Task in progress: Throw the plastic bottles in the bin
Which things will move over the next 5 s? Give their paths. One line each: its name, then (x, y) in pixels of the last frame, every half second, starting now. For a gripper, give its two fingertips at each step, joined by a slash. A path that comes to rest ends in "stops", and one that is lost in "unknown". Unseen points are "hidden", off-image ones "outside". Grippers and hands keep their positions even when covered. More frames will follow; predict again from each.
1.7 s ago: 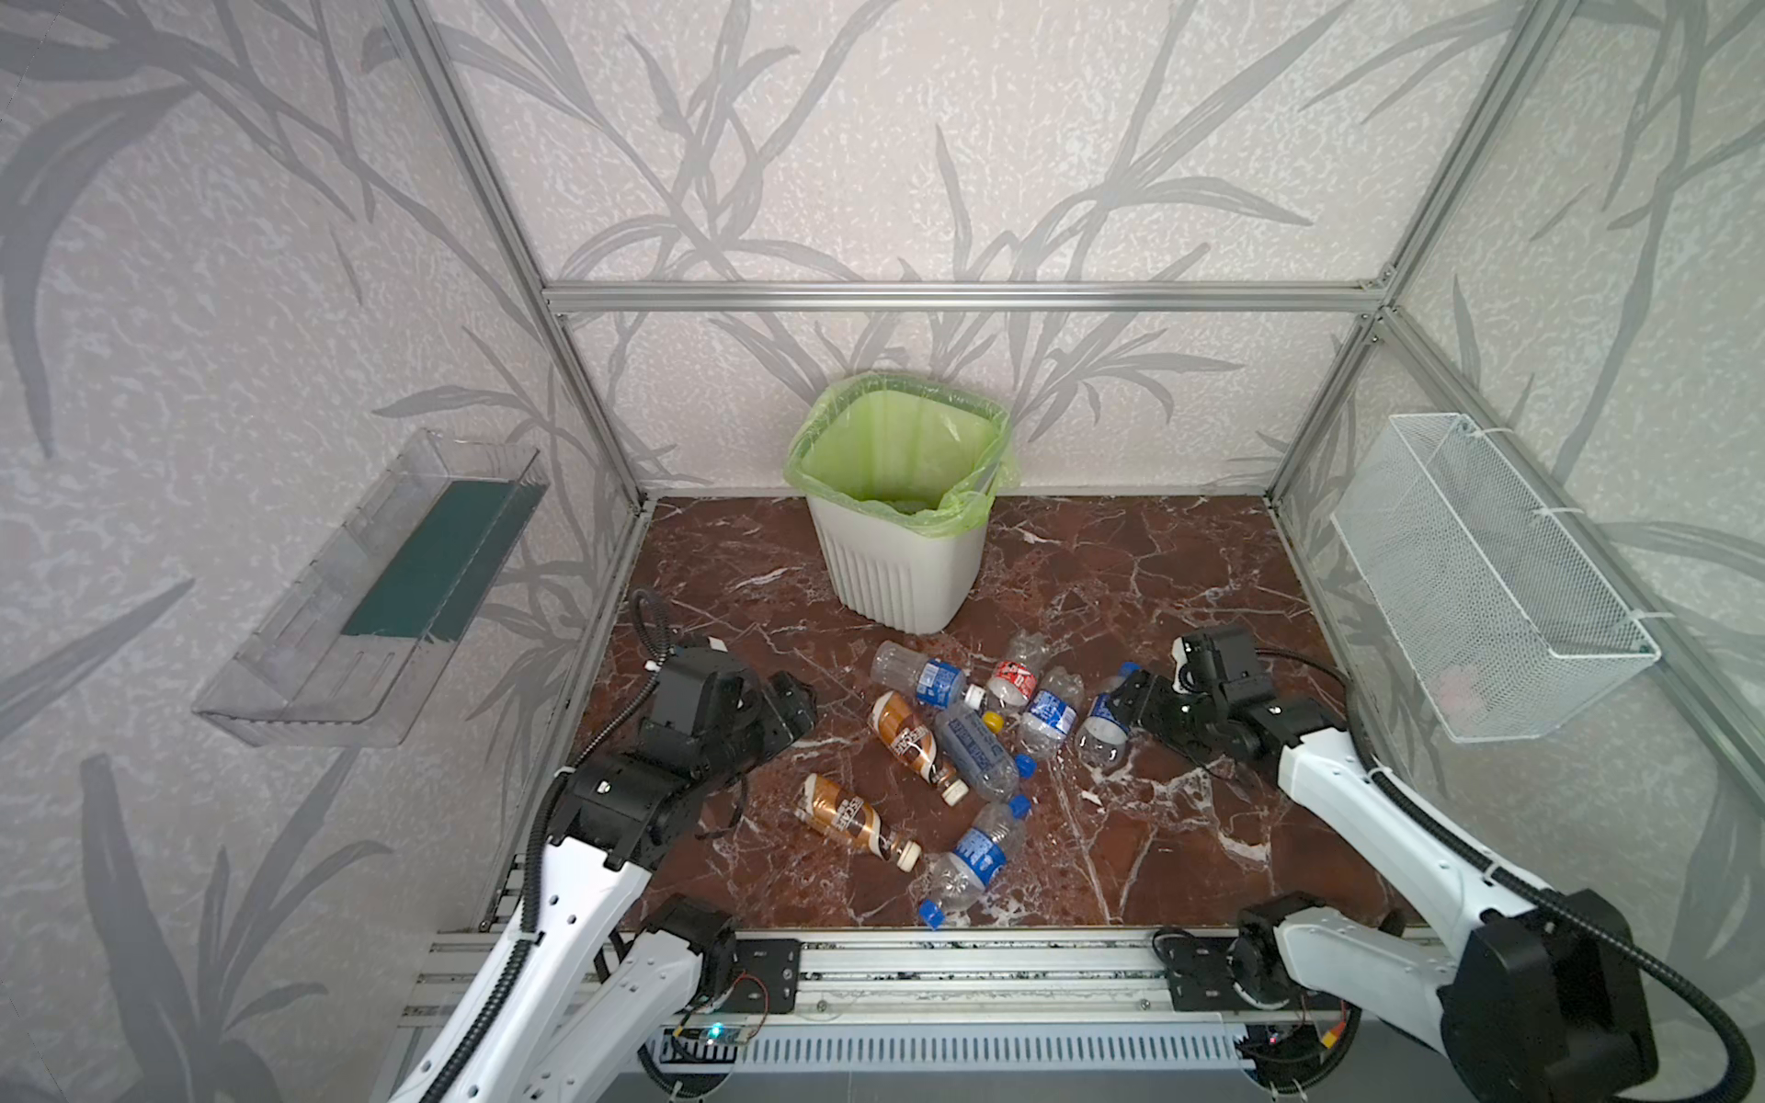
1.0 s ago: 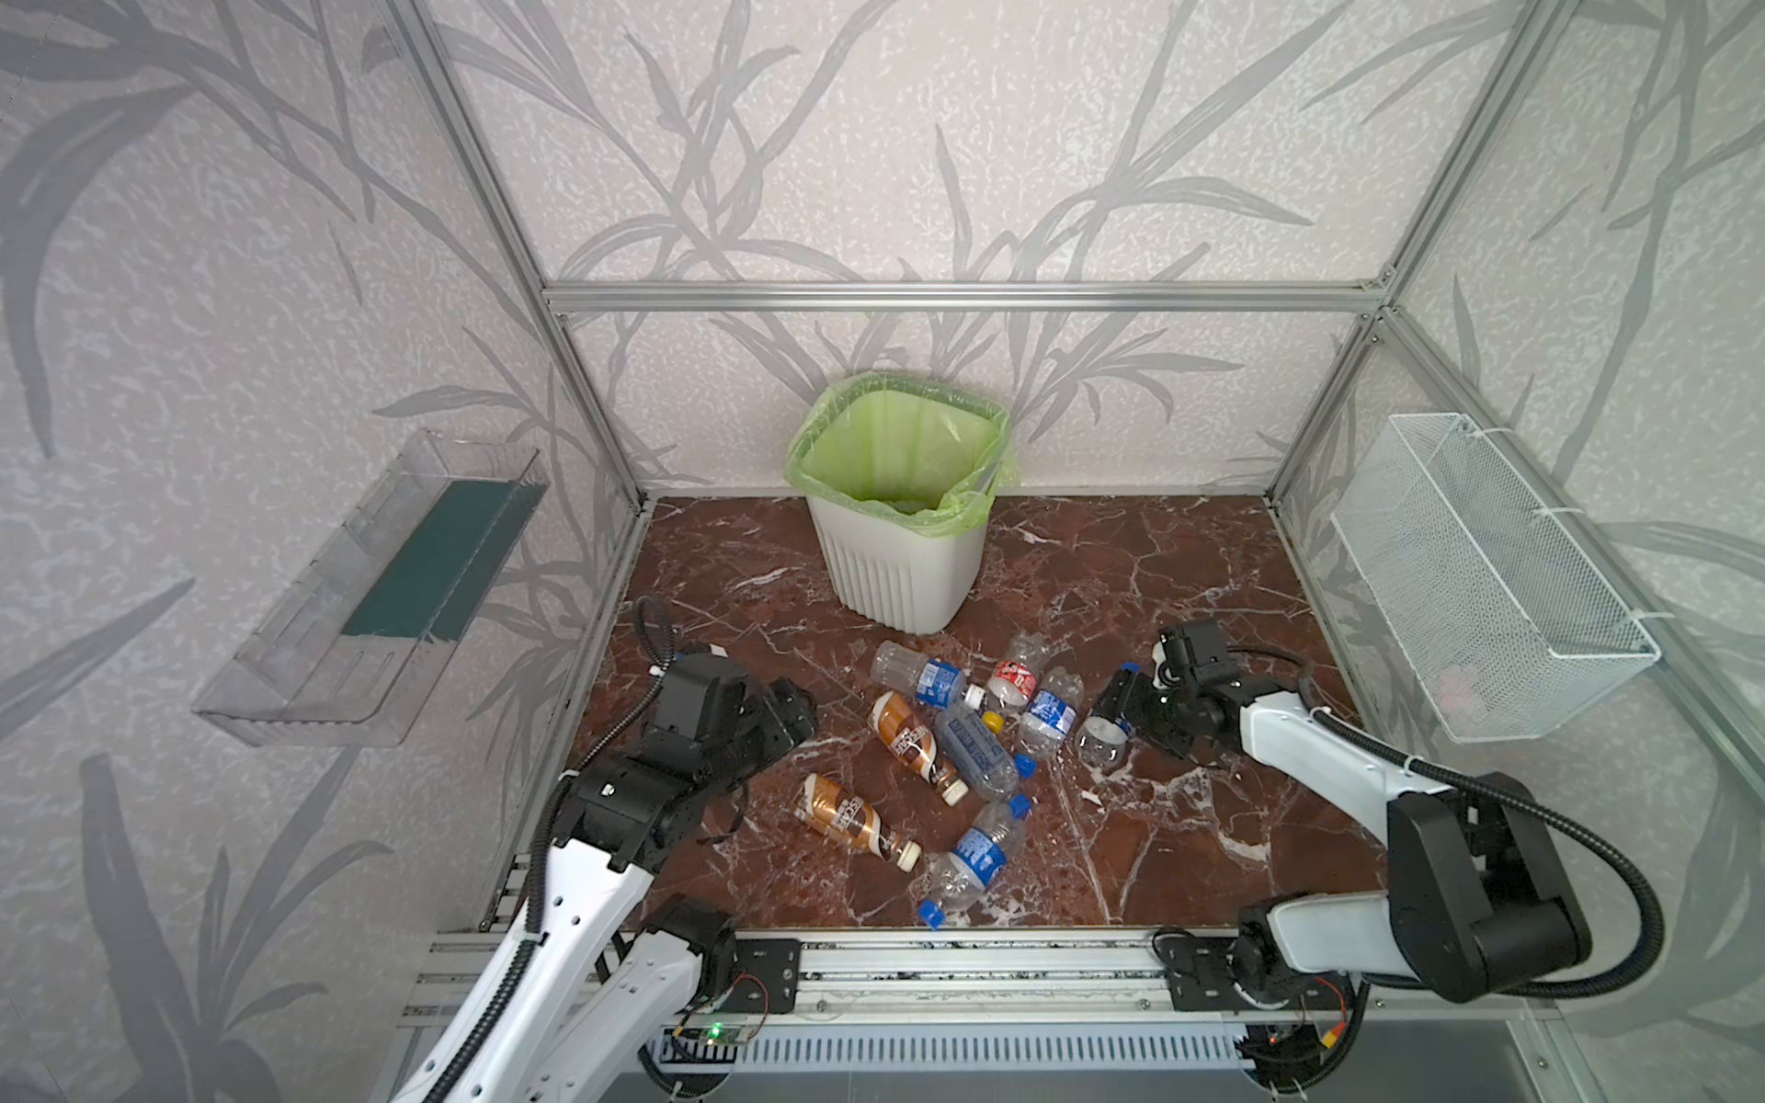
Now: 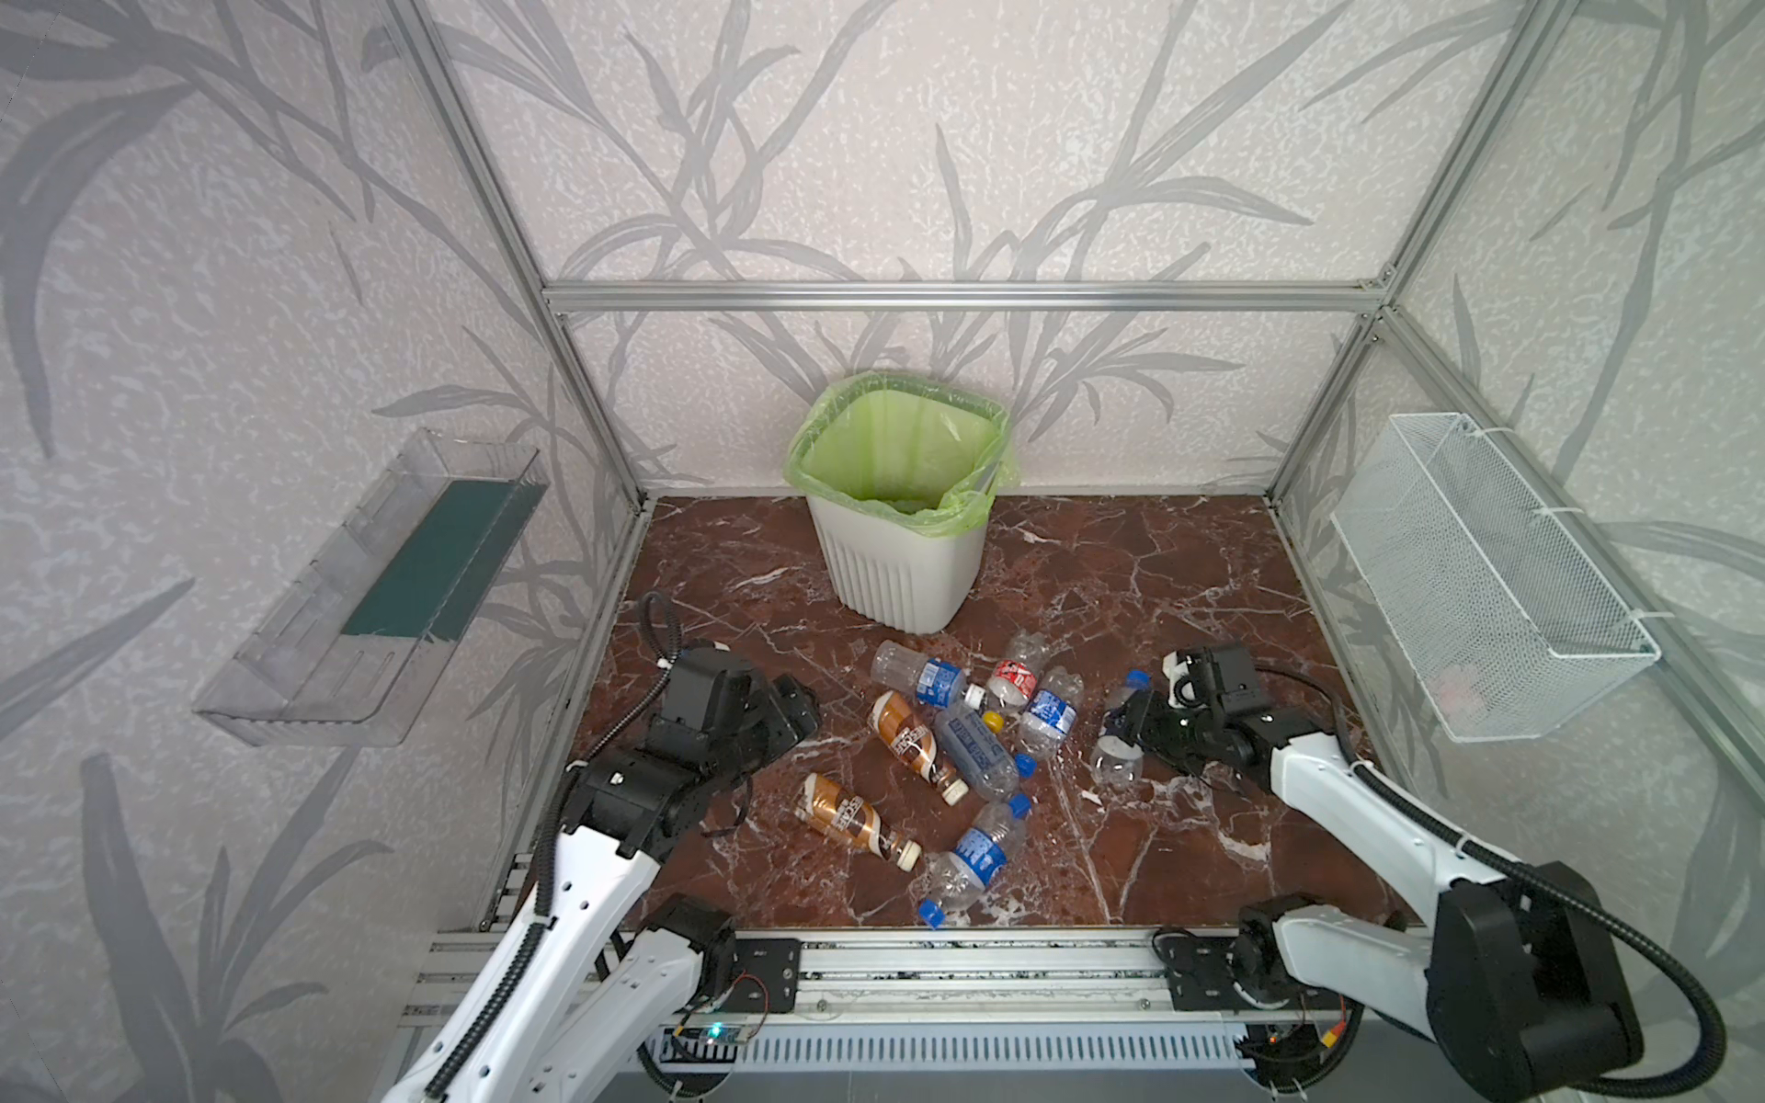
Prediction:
blue-label water bottle: (1122, 733) (1003, 550) (875, 443) (872, 513) stops
robot's left gripper: (760, 736)/(815, 695) (762, 735)/(817, 694) (751, 691)/(807, 648) (746, 734)/(802, 692) (758, 768)/(808, 725) (772, 796)/(814, 748) (781, 830)/(820, 776) (802, 839)/(841, 782) (815, 841)/(851, 784) (826, 840)/(858, 790) (806, 845)/(830, 808)
robot's right gripper: (1106, 722)/(1136, 742) (1095, 629)/(1117, 651) (1041, 445)/(1074, 482) (1089, 650)/(1126, 683) (1085, 693)/(1121, 725) (1080, 705)/(1117, 736) stops

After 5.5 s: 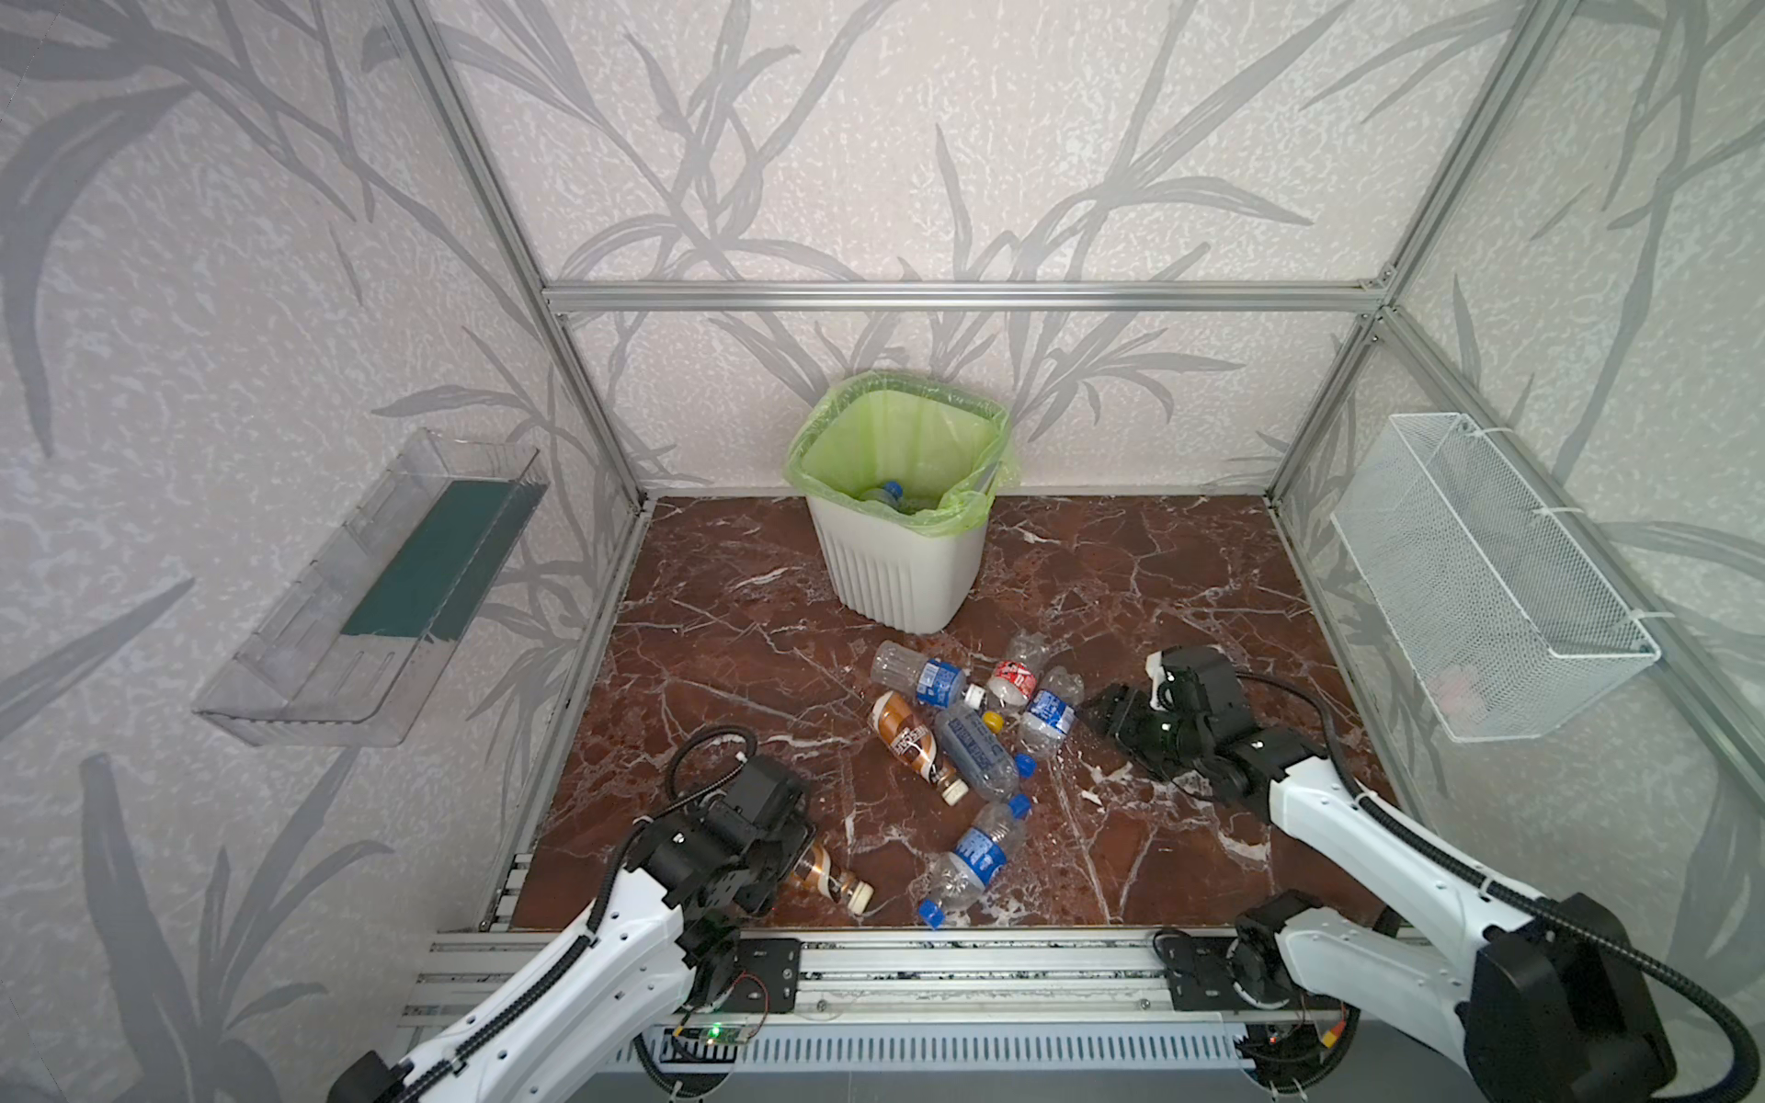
brown coffee bottle: (811, 863) (811, 861) (825, 741) (855, 527) (877, 474) hidden hidden hidden hidden hidden hidden
robot's left gripper: (773, 875)/(805, 829) (777, 869)/(803, 831) (780, 826)/(803, 790) (805, 422)/(832, 371) (737, 611)/(787, 550) (757, 767)/(801, 710) (767, 772)/(808, 716) (768, 777)/(809, 721) stops
robot's right gripper: (1076, 711)/(1111, 740) (1076, 712)/(1110, 741) (1075, 713)/(1110, 742) (1076, 680)/(1111, 710) (1090, 691)/(1125, 722) (1086, 717)/(1123, 746) (1067, 739)/(1107, 768) (1027, 801)/(1071, 833) (982, 826)/(1031, 861) (961, 828)/(1011, 862) (961, 833)/(998, 862)

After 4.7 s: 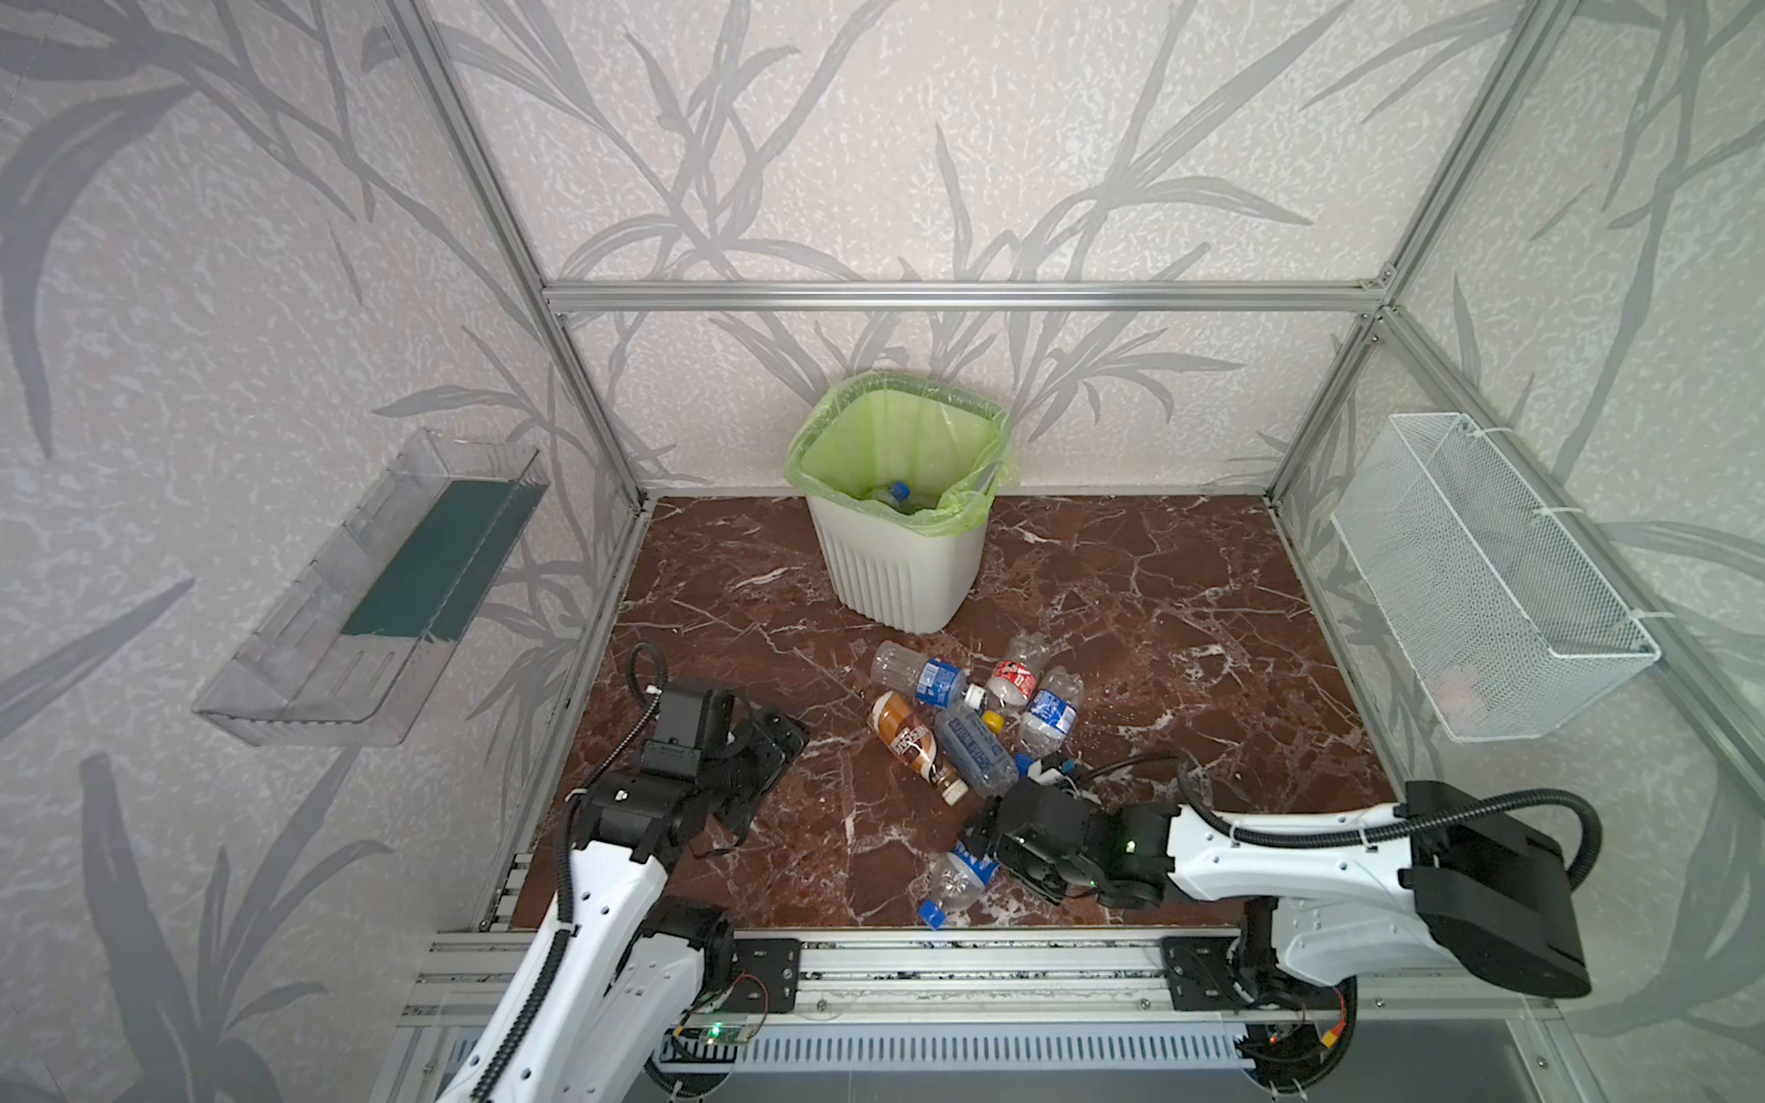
blue-label water bottle: (971, 863) (979, 863) (1004, 858) (998, 852) (1000, 851) (1010, 847) (1056, 833) (1062, 728) (949, 557) (859, 485) (858, 488)
robot's left gripper: (767, 785)/(808, 729) (768, 787)/(809, 731) (770, 785)/(811, 729) (771, 786)/(811, 729) (770, 783)/(810, 727) (770, 784)/(810, 728) (770, 785)/(810, 728) (770, 784)/(810, 727) (765, 744)/(804, 686) (760, 768)/(799, 709) (765, 773)/(803, 715)
robot's right gripper: (959, 832)/(1008, 865) (972, 833)/(1006, 861) (1052, 810)/(1082, 842) (1041, 815)/(1086, 855) (979, 828)/(1026, 863) (989, 829)/(1021, 857) (1049, 810)/(1077, 838) (1074, 767)/(1103, 792) (994, 369)/(1027, 411) (1065, 584)/(1104, 614) (1074, 679)/(1115, 710)

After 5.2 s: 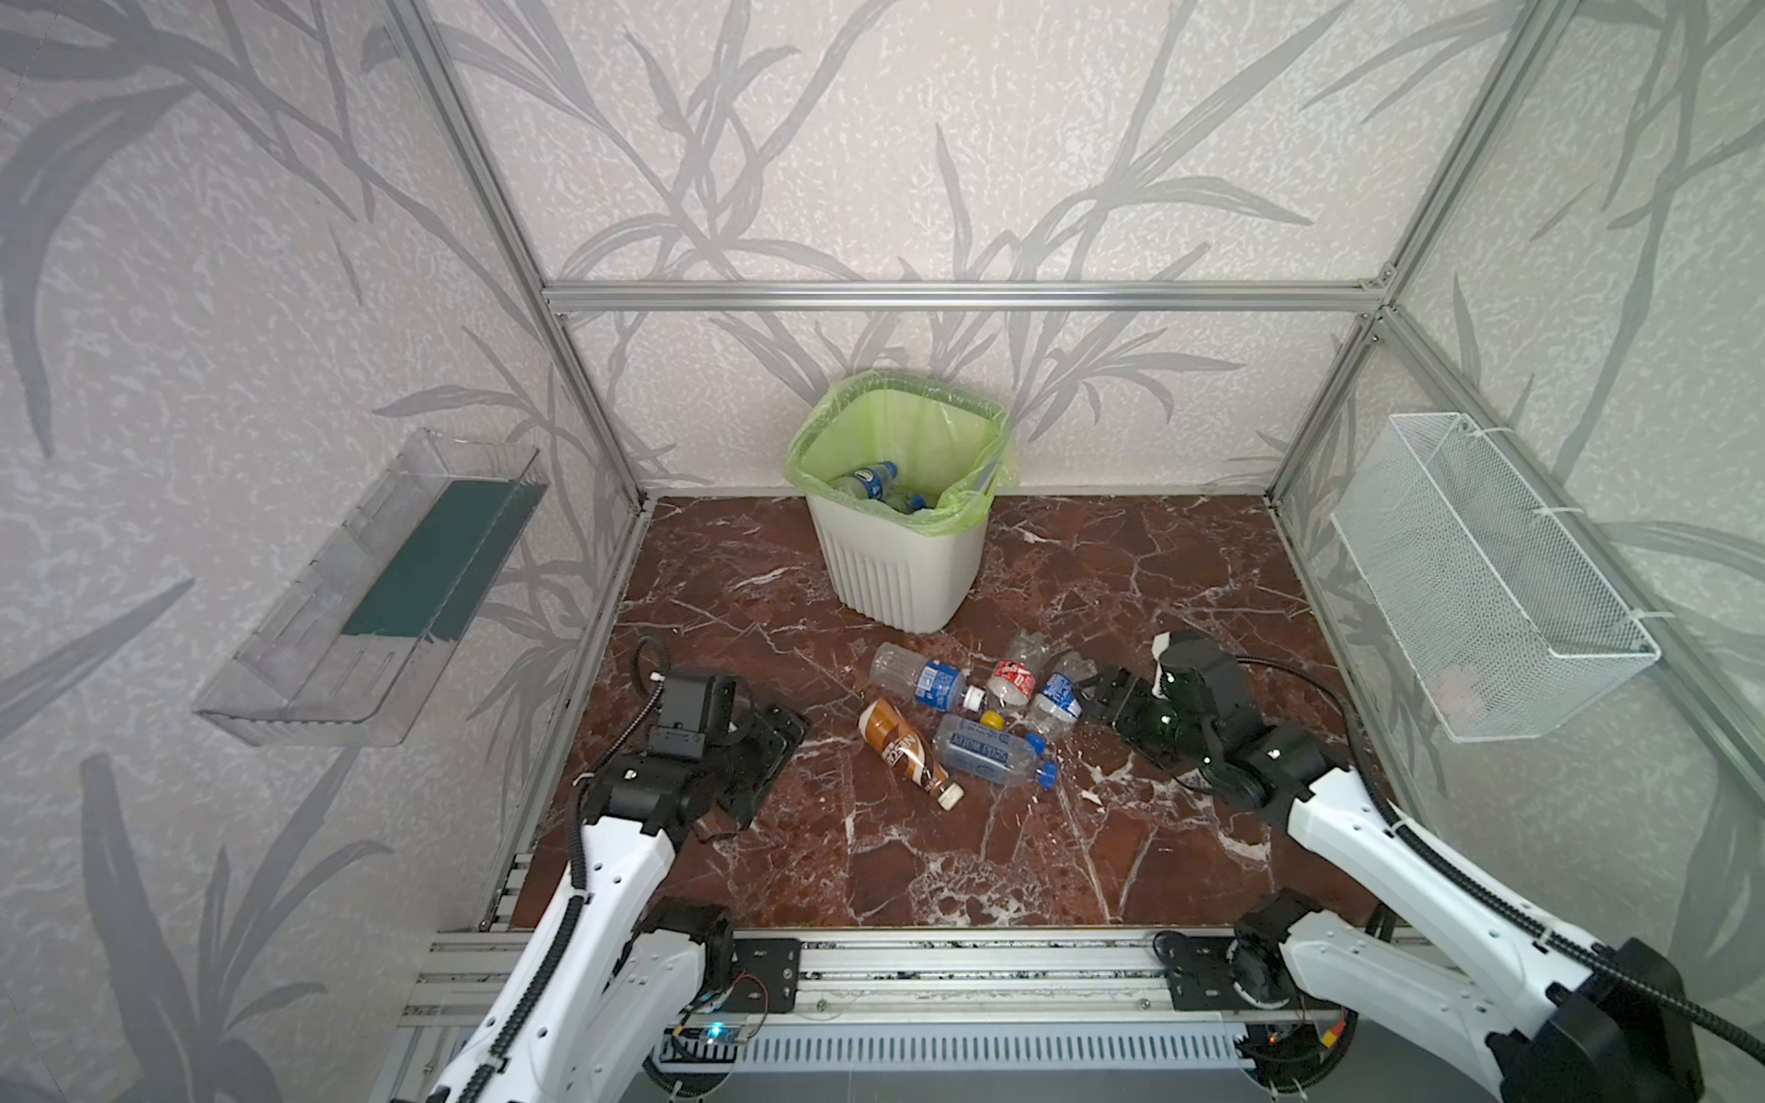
brown coffee bottle: (905, 750) (907, 750) (907, 750) (907, 750) (907, 750) (881, 784) (819, 824) (813, 832) (811, 833) (827, 689) (869, 523)
robot's left gripper: (774, 779)/(811, 722) (826, 776)/(867, 725) (856, 779)/(899, 731) (877, 756)/(919, 712) (875, 770)/(916, 731) (856, 787)/(887, 758) (786, 839)/(822, 801) (779, 853)/(816, 812) (783, 849)/(813, 814) (785, 795)/(810, 760) (792, 415)/(835, 348)

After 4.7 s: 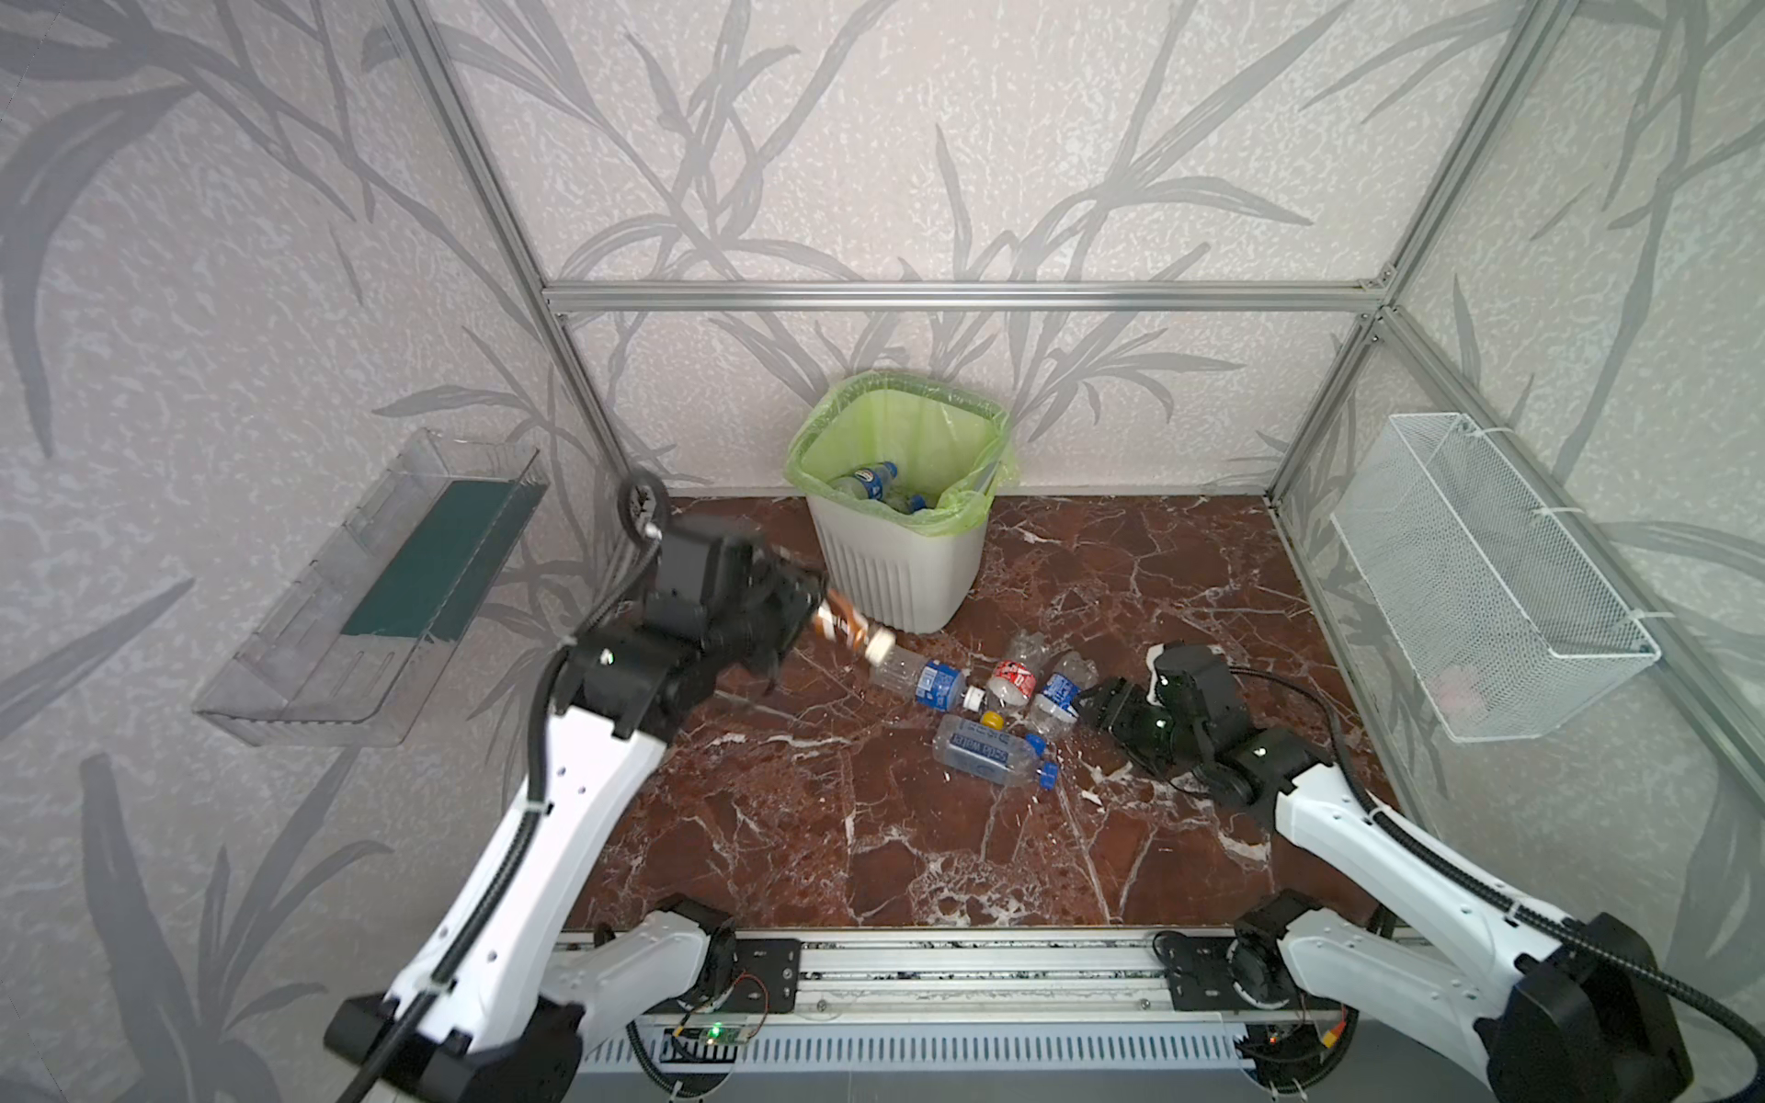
brown coffee bottle: (836, 618) (891, 461) (918, 477) stops
blue-label water bottle: (1059, 700) (1059, 700) (1059, 700) (1059, 700) (1059, 700) (1059, 701) (1060, 704) (1070, 711) (1098, 744) (1091, 696) (1018, 503)
robot's left gripper: (799, 611)/(823, 575) (764, 574)/(813, 511) (760, 735)/(804, 679) (771, 739)/(811, 684) (772, 746)/(812, 690) (772, 747)/(811, 692) (771, 751)/(810, 695) (771, 753)/(809, 697) (772, 760)/(810, 704) (774, 762)/(812, 705) (776, 736)/(813, 678)
robot's right gripper: (1073, 699)/(1106, 730) (1092, 686)/(1127, 718) (1094, 711)/(1132, 742) (1091, 710)/(1129, 741) (1083, 712)/(1122, 743) (1057, 682)/(1103, 712) (1047, 674)/(1090, 702) (1055, 676)/(1090, 699) (1085, 706)/(1119, 728) (1095, 738)/(1127, 762) (1043, 385)/(1070, 423)

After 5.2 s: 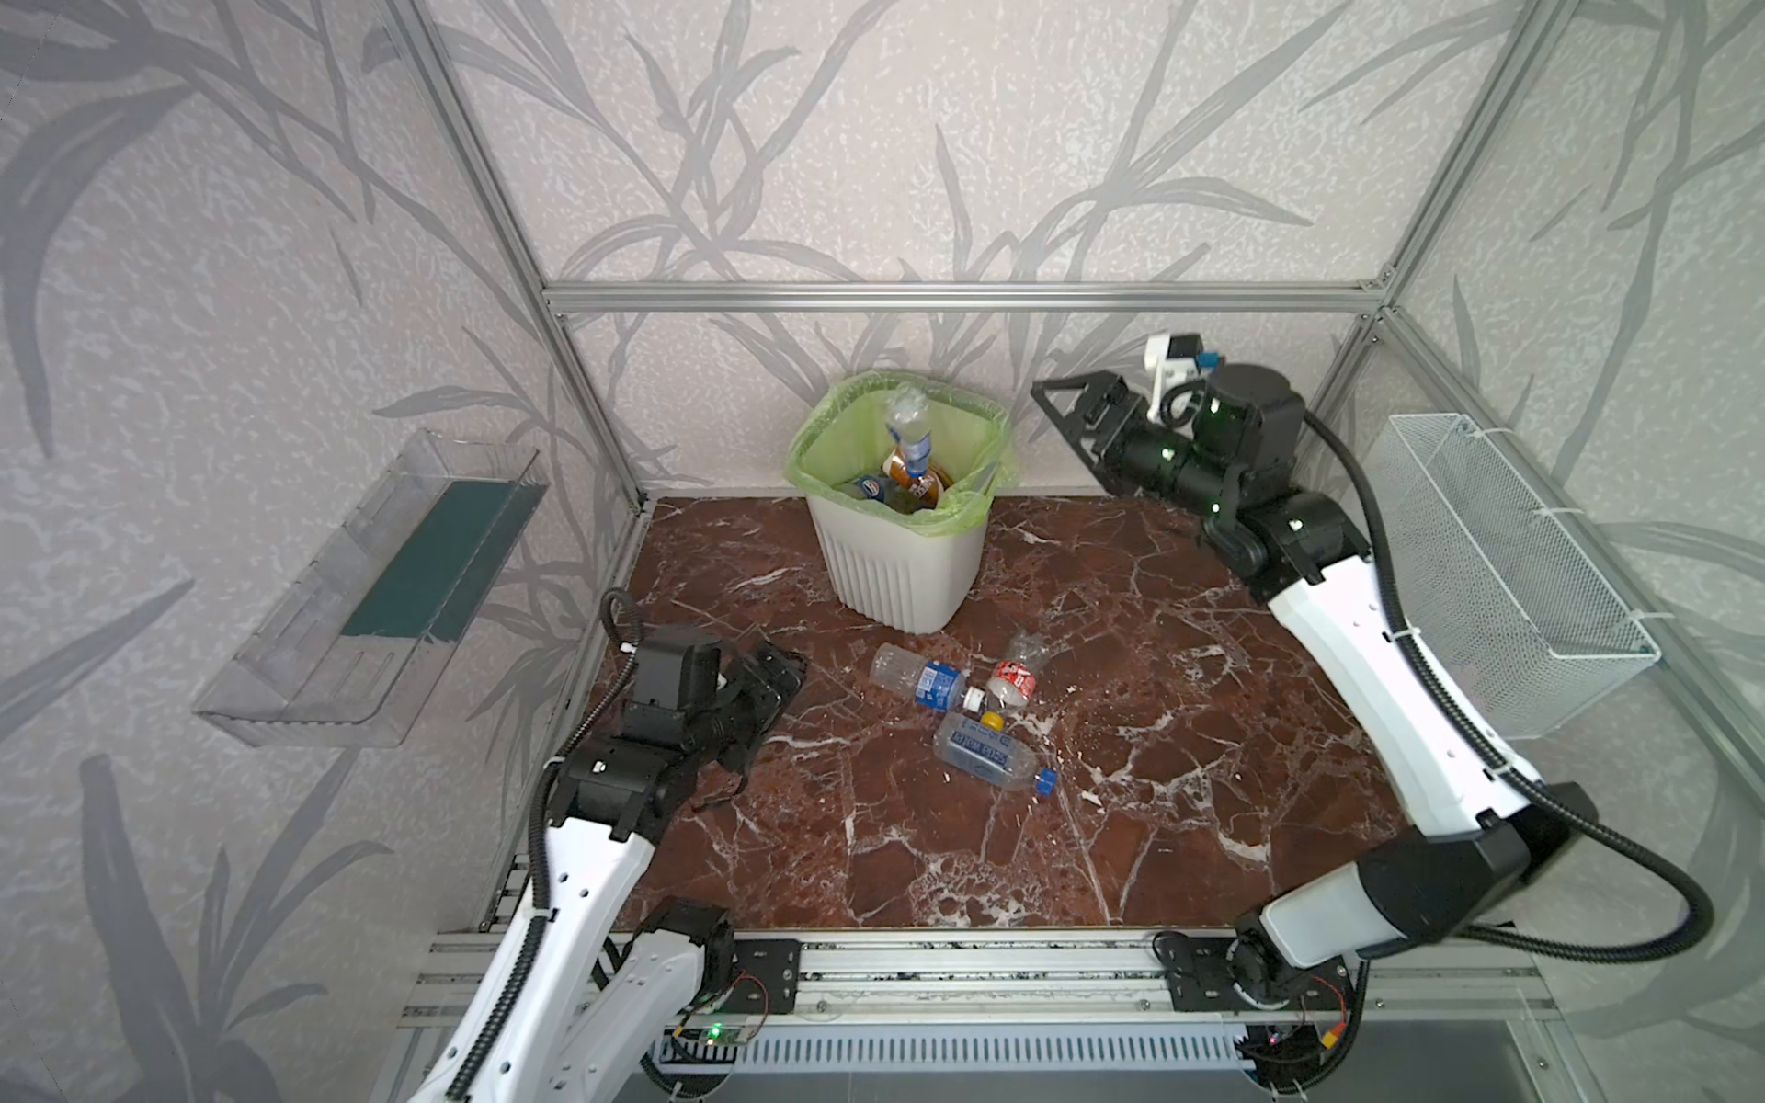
clear bottle with blue cap: (990, 753) (990, 753) (990, 753) (990, 753) (990, 753) (988, 756) (984, 765) (997, 782) (1025, 801) (1053, 791) (1001, 545)
robot's left gripper: (769, 717)/(806, 659) (769, 753)/(807, 696) (769, 760)/(807, 703) stops
robot's right gripper: (1037, 387)/(1068, 431) (1091, 641)/(1131, 679) (1055, 711)/(1102, 723) (1004, 727)/(1048, 713) (970, 744)/(1018, 720) (952, 767)/(998, 732) (950, 780)/(986, 748) (971, 785)/(999, 763) (1006, 808)/(1036, 793) (1035, 791)/(1067, 784) (1021, 636)/(1053, 636)

